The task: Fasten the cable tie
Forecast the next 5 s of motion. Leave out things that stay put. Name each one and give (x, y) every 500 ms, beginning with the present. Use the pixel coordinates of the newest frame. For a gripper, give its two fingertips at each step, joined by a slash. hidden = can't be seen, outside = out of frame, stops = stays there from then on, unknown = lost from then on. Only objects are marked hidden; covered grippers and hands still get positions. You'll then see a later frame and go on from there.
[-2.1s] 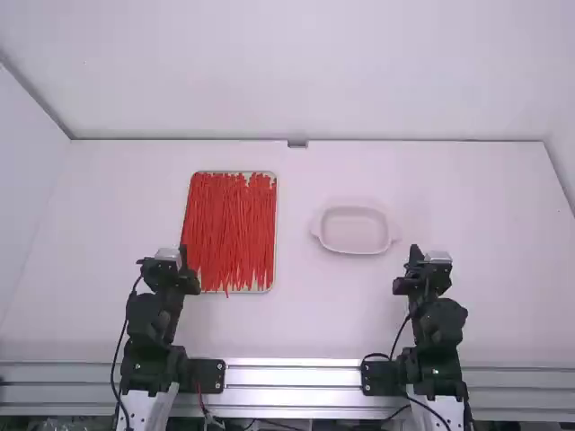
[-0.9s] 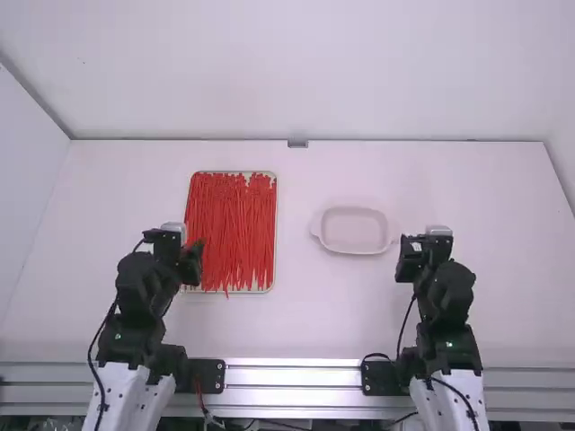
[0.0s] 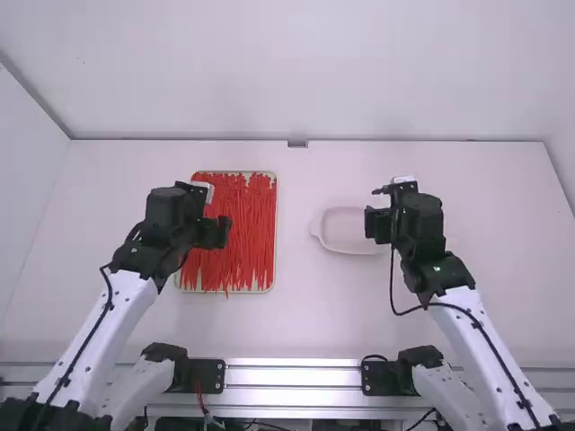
robot's left gripper: (198, 217)/(232, 221) (196, 214)/(234, 218) (196, 208)/(234, 209) (201, 190)/(239, 191) (200, 188)/(236, 187) (182, 188)/(216, 182) (194, 190)/(226, 184) (196, 185)/(228, 179) (201, 186)/(230, 180) (203, 185)/(229, 179) (205, 184)/(223, 180)

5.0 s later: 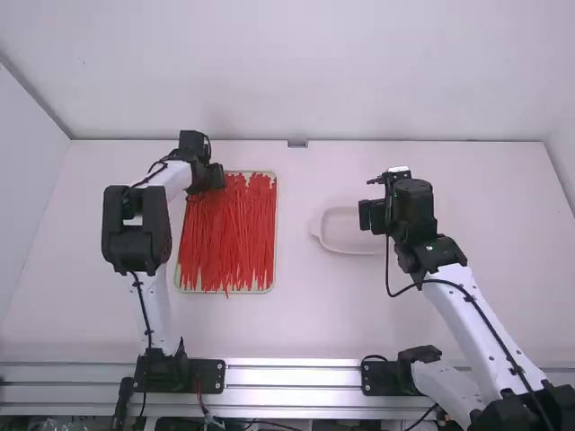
red cable tie: (209, 228) (209, 228) (209, 228) (209, 228) (209, 228) (209, 226) (207, 219) (205, 207) (204, 191) (203, 187) (202, 207)
robot's left gripper: (205, 184)/(223, 180) (205, 187)/(222, 182) (207, 186)/(217, 183) (210, 185)/(214, 184) (211, 185)/(213, 184) (210, 185)/(212, 184) (208, 173)/(209, 172) (206, 163)/(207, 163) (196, 140)/(198, 140) (194, 129)/(196, 129) (189, 140)/(191, 139)
robot's right gripper: (364, 202)/(405, 195) (364, 202)/(405, 195) (364, 201)/(405, 194) (364, 201)/(405, 194) (364, 197)/(405, 190) (364, 197)/(405, 190) (364, 197)/(405, 190) (363, 197)/(404, 190) (360, 195)/(401, 188) (358, 195)/(399, 187) (352, 196)/(392, 187)

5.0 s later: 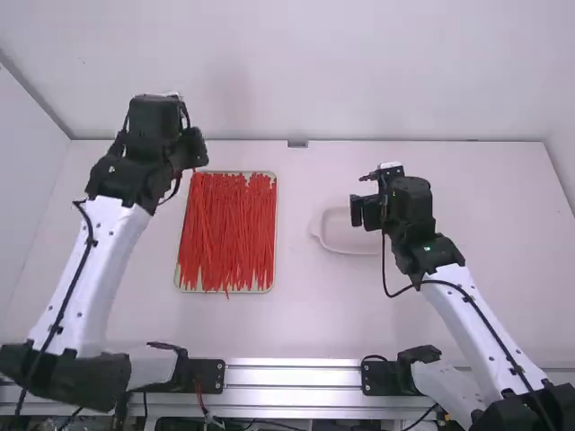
red cable tie: (202, 207) (215, 226) (252, 233) (280, 232) (284, 231) (287, 230) (288, 228) (294, 226) (306, 223) (318, 223) (325, 224)
robot's left gripper: (189, 140)/(191, 139) (206, 164)/(208, 164) (254, 175)/(256, 175) (279, 178)/(280, 178) (282, 176)/(284, 177) (284, 173)/(286, 174) (286, 173)/(287, 173) (284, 173)/(291, 174) (275, 177)/(304, 187) (273, 183)/(306, 206) (270, 165)/(290, 201)
robot's right gripper: (352, 196)/(392, 187) (325, 207)/(358, 190) (304, 222)/(327, 197) (278, 240)/(299, 208) (279, 218)/(295, 198) (280, 210)/(290, 199) (285, 202)/(285, 202) (291, 199)/(291, 199) (307, 196)/(307, 196) (317, 195)/(317, 195) (328, 198)/(328, 198)

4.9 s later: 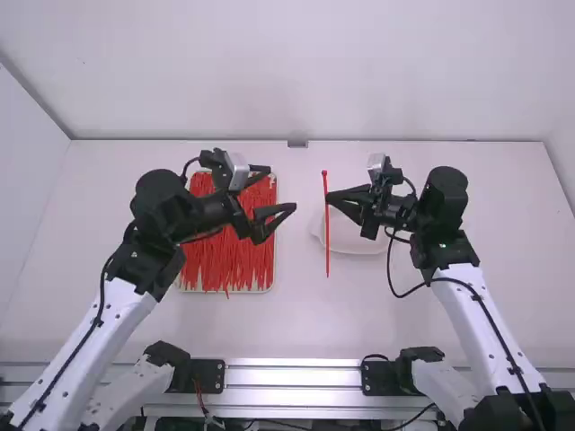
red cable tie: (327, 224) (316, 228) (305, 227) (301, 226) (301, 226) (300, 226) (300, 225) (297, 221) (296, 218) (294, 216) (292, 215)
robot's left gripper: (271, 171)/(295, 205) (291, 165)/(291, 205) (295, 181)/(292, 195) (295, 183)/(293, 193) (297, 183)/(296, 189) (302, 189)/(302, 190) (302, 188)/(302, 188) (299, 183)/(299, 183) (298, 175)/(298, 175) (297, 174)/(297, 174) (293, 171)/(293, 171)
robot's right gripper: (327, 197)/(327, 197) (315, 204)/(315, 204) (304, 204)/(304, 204) (299, 204)/(299, 204) (299, 203)/(299, 203) (299, 203)/(299, 203) (299, 204)/(299, 204) (295, 230)/(302, 189) (295, 242)/(298, 200) (283, 257)/(285, 215) (284, 260)/(286, 218)

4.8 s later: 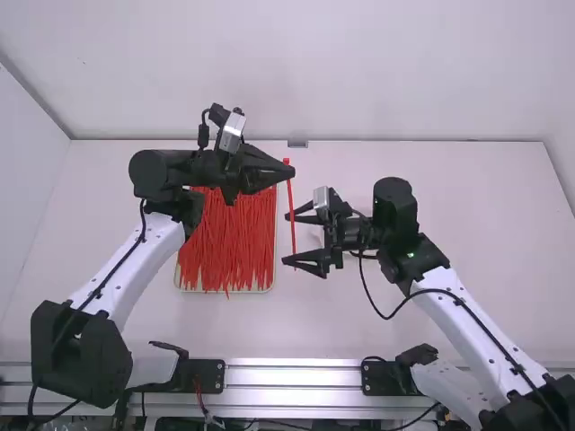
red cable tie: (292, 215) (292, 215) (280, 212) (275, 210) (269, 200) (281, 203) (295, 208) (296, 208) (298, 210) (304, 215) (308, 215)
robot's left gripper: (293, 171)/(293, 171) (293, 171)/(293, 171) (282, 162)/(282, 162) (276, 154)/(276, 154) (262, 146)/(262, 146) (272, 137)/(272, 137) (297, 148)/(297, 148) (296, 148)/(296, 148) (296, 152)/(296, 152) (308, 158)/(308, 158) (308, 158)/(308, 158)
robot's right gripper: (284, 260)/(286, 218) (284, 261)/(286, 217) (284, 258)/(287, 211) (288, 228)/(305, 185) (310, 230)/(318, 186) (306, 239)/(300, 202) (298, 253)/(293, 226) (309, 257)/(309, 232) (303, 259)/(302, 240) (303, 254)/(303, 245) (304, 250)/(304, 250)

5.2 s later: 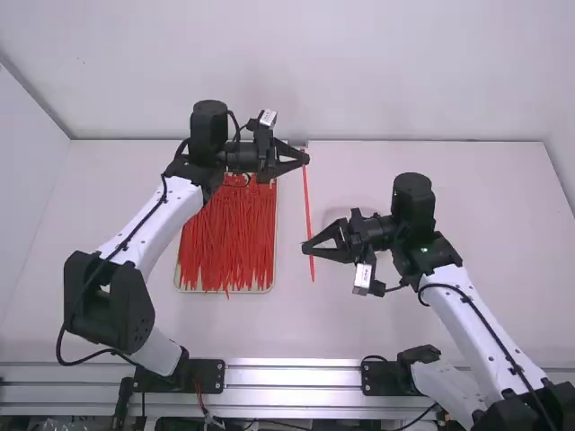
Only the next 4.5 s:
robot's right gripper: (304, 250)/(304, 250) (304, 250)/(304, 250) (303, 255)/(303, 252) (303, 254)/(303, 254) (304, 253)/(304, 253) (303, 252)/(303, 252) (303, 250)/(303, 250) (303, 249)/(303, 249) (302, 239)/(302, 239) (301, 237)/(301, 237)

